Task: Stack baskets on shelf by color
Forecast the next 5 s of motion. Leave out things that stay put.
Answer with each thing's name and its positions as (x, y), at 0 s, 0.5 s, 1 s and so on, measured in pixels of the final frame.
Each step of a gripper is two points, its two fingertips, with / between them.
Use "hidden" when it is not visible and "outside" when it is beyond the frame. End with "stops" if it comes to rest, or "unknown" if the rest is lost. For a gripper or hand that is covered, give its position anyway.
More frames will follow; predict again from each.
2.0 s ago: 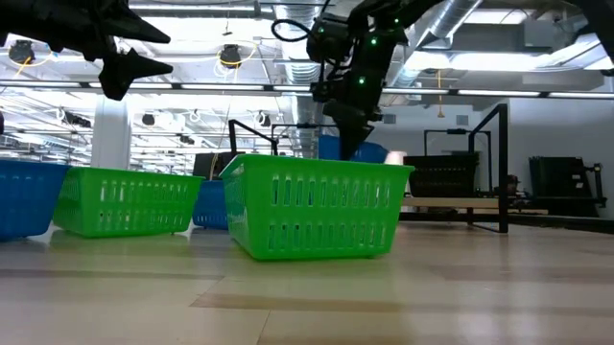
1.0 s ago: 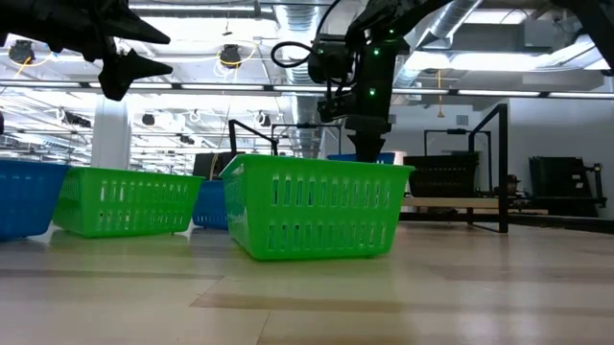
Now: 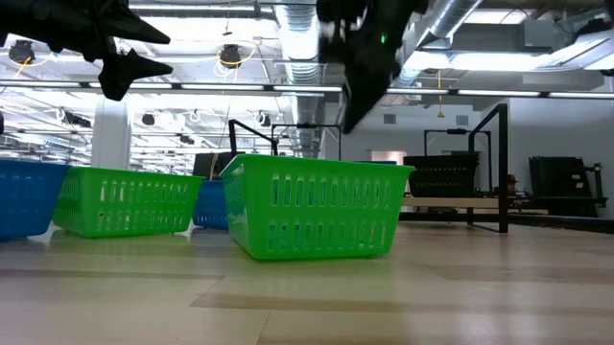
blue plastic basket: (242, 205) (242, 205) (242, 205) (253, 200) (274, 201) (254, 180) (247, 150) (258, 139) (283, 140) (292, 170) (288, 206)
green plastic basket: (315, 206) (315, 206) (315, 206) (315, 206) (315, 206) (315, 206) (315, 206) (315, 206) (342, 206) (368, 206) (373, 207)
robot's right gripper: (345, 132)/(343, 133) (314, 128)/(301, 126) (307, 167)/(294, 162) (306, 187)/(294, 182) (306, 192)/(305, 191) (280, 158)/(279, 158) (268, 96)/(268, 96) (280, 93)/(280, 93) (308, 79)/(308, 79) (307, 86)/(303, 89) (303, 104)/(297, 113)

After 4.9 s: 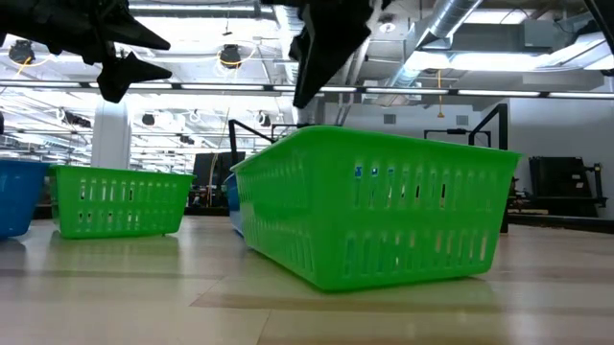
blue plastic basket: (288, 206) (288, 206) (288, 206) (288, 206) (288, 206) (278, 192) (309, 177) (340, 163) (359, 152) (360, 146) (360, 142)
green plastic basket: (373, 207) (373, 207) (373, 207) (489, 125) (590, 206) stops
robot's right gripper: (304, 98)/(298, 107) (294, 129)/(288, 136) (286, 157)/(280, 161) (293, 186)/(287, 187) (292, 192)/(288, 192) (281, 168)/(281, 168) (312, 49)/(312, 49) (352, 121)/(352, 121) (355, 142)/(355, 141) (357, 131)/(357, 131) (358, 132)/(358, 131)

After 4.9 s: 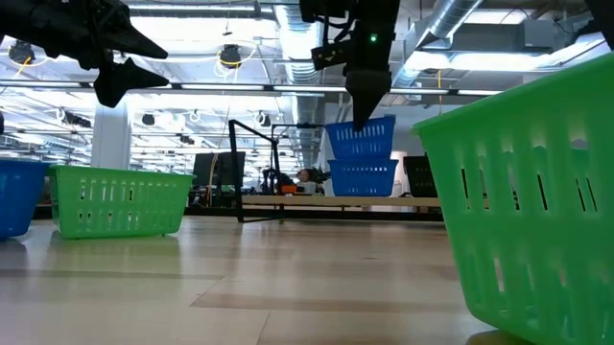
blue plastic basket: (361, 141) (359, 146) (358, 149) (359, 155) (359, 171) stops
robot's left gripper: (168, 82)/(167, 58) (168, 82)/(167, 58) (168, 82)/(167, 58) (168, 82)/(167, 58) (167, 84)/(166, 60) (167, 84)/(166, 60) (165, 86)/(164, 63) (162, 93)/(162, 69) stops
robot's right gripper: (359, 131)/(359, 130) (358, 136)/(358, 135) (355, 138)/(355, 138) (355, 141)/(356, 141) (356, 140)/(358, 140) (340, 101)/(343, 106) (299, 128)/(299, 128) (210, 86)/(211, 92) (436, 30)/(426, 52) outside outside

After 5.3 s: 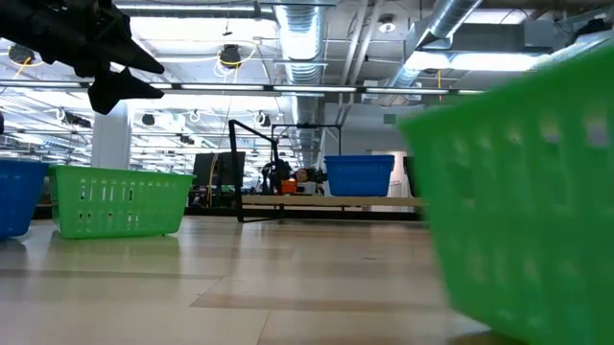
green plastic basket: (578, 204) (528, 199) (468, 201) (364, 207) (292, 59) (293, 112) (295, 165) (297, 172) (296, 176) stops
robot's right gripper: outside outside outside (399, 178)/(396, 178) (301, 28)/(301, 28) (287, 100)/(287, 100) (290, 151)/(291, 150) (292, 156)/(295, 155) (269, 124)/(278, 126) (172, 59)/(173, 67) (120, 153)/(125, 149)

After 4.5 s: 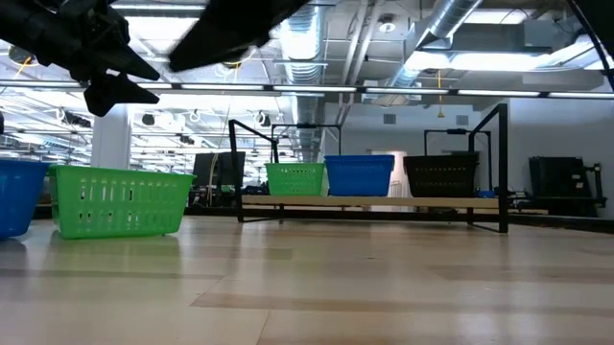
green plastic basket: (119, 202) (118, 202) (126, 201) (177, 159) (247, 85) (294, 130) (302, 150) (299, 162) (296, 176) stops
robot's right gripper: (172, 59)/(173, 67) (120, 153)/(125, 149) (135, 176)/(138, 173) (160, 166)/(160, 165) (242, 52)/(242, 52) (296, 124)/(296, 124) (292, 138)/(293, 137) (289, 139)/(290, 138) (285, 139)/(291, 138) (200, 85)/(204, 90) (43, 112)/(58, 105)

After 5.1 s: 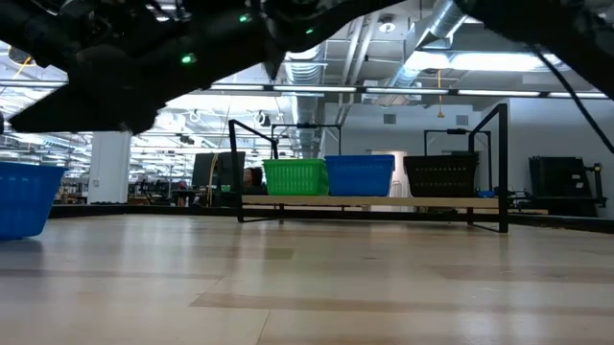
blue plastic basket: (8, 200) (6, 200) (9, 198) (22, 190) (128, 139) (275, 61) (346, 81) (358, 129) (361, 142) (362, 150) (362, 162)
robot's left gripper: (156, 104)/(157, 83) (156, 104)/(157, 83) (156, 104)/(157, 83) (156, 104)/(157, 83) (157, 103)/(158, 82) (164, 92)/(165, 70) (163, 92)/(165, 70) (162, 96)/(163, 74) stops
robot's right gripper: (18, 118)/(36, 110) (23, 162)/(35, 152) (43, 177)/(50, 168) (70, 183)/(71, 182) (165, 138)/(165, 138) (336, 20)/(336, 20) (380, 64)/(380, 64) (375, 126)/(376, 126) (384, 133)/(385, 133) (376, 133)/(377, 132) (377, 135)/(379, 133)

